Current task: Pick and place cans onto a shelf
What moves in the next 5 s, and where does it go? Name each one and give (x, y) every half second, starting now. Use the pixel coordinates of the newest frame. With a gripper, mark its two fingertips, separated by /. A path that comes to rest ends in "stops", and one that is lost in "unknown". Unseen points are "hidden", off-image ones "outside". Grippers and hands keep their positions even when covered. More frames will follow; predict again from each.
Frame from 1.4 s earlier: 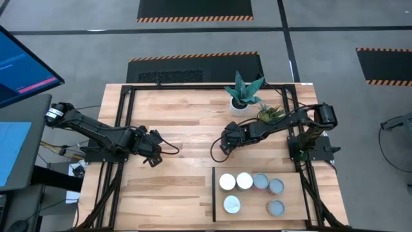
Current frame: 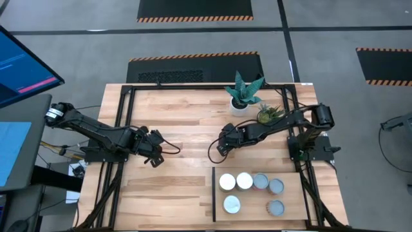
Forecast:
can with grey lid: hidden hidden hidden (252, 157) (285, 187) (291, 201) (288, 206) (288, 207) (289, 207) hidden hidden
robot's right gripper: (225, 144)/(229, 141) (223, 145)/(225, 144) (223, 140)/(223, 140) (255, 150)/(256, 150) (290, 184)/(290, 183) (298, 193)/(298, 193) (295, 196)/(295, 196) (296, 201)/(296, 201) (297, 202)/(297, 202) (296, 199)/(296, 199) (295, 202)/(296, 199)

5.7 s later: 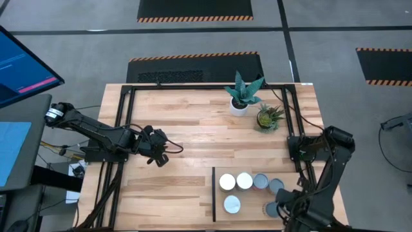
robot's right gripper: (294, 202)/(295, 197) (282, 211)/(284, 206) (290, 200)/(289, 195) (291, 203)/(290, 198) (290, 207)/(289, 203) (295, 210)/(295, 205) (298, 211)/(298, 206) (300, 211)/(301, 206) (289, 208)/(290, 203) (259, 210)/(259, 205) (253, 216)/(253, 211)

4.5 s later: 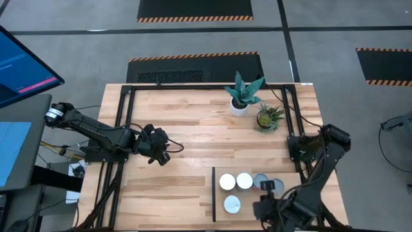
robot's right gripper: (259, 210)/(259, 205) (253, 216)/(253, 211) (261, 215)/(261, 210) (263, 213)/(262, 208) (259, 219)/(259, 213) outside outside/(281, 227) (280, 226)/(280, 221) (278, 221)/(279, 216) (264, 226)/(265, 221) (252, 206)/(252, 202)

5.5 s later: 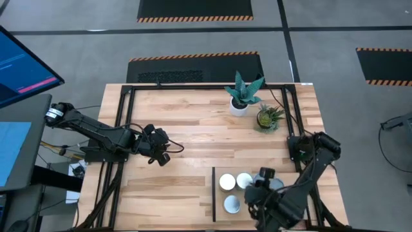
robot's left gripper: (168, 143)/(169, 145) (168, 142)/(170, 144) (168, 141)/(170, 143) (176, 140)/(178, 142) (183, 136)/(184, 139) (182, 140)/(183, 142) stops
robot's right gripper: (250, 187)/(251, 182) (252, 175)/(254, 171) (258, 168)/(260, 163) (251, 166)/(253, 162) (248, 161)/(250, 157) (250, 168)/(251, 164) (248, 171)/(249, 166) (248, 174)/(250, 170) (248, 166)/(250, 161) (249, 141)/(251, 137) (256, 115)/(259, 112)

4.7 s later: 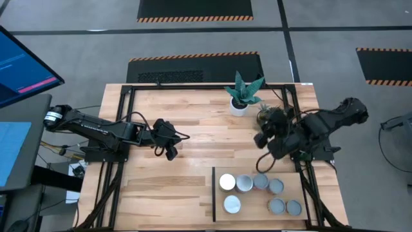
robot's right gripper: (255, 122)/(258, 119) (256, 113)/(259, 111) (263, 107)/(267, 104) (259, 118)/(262, 115) (262, 161)/(264, 156) (277, 182)/(279, 178) (282, 187)/(285, 183) (273, 181)/(276, 177) (279, 188)/(281, 185) stops

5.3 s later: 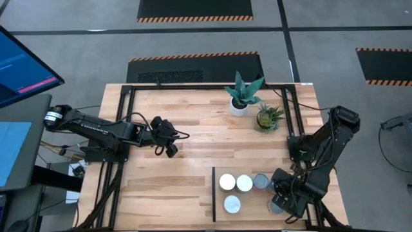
robot's left gripper: (178, 134)/(179, 136) (178, 134)/(179, 136) (178, 134)/(179, 136) (178, 134)/(179, 136) (178, 134)/(179, 136) (178, 134)/(179, 136) (178, 134)/(179, 136) (178, 134)/(179, 136) (181, 136)/(182, 138) (181, 146)/(181, 149) (174, 140)/(174, 142)
robot's right gripper: (278, 186)/(280, 182) (276, 185)/(278, 181) (263, 183)/(265, 179) (260, 181)/(262, 177) (259, 181)/(261, 177) (260, 184)/(261, 180) (261, 186)/(262, 182) (259, 186)/(260, 182) (246, 169)/(247, 164) (247, 161)/(246, 156) (249, 165)/(248, 159)

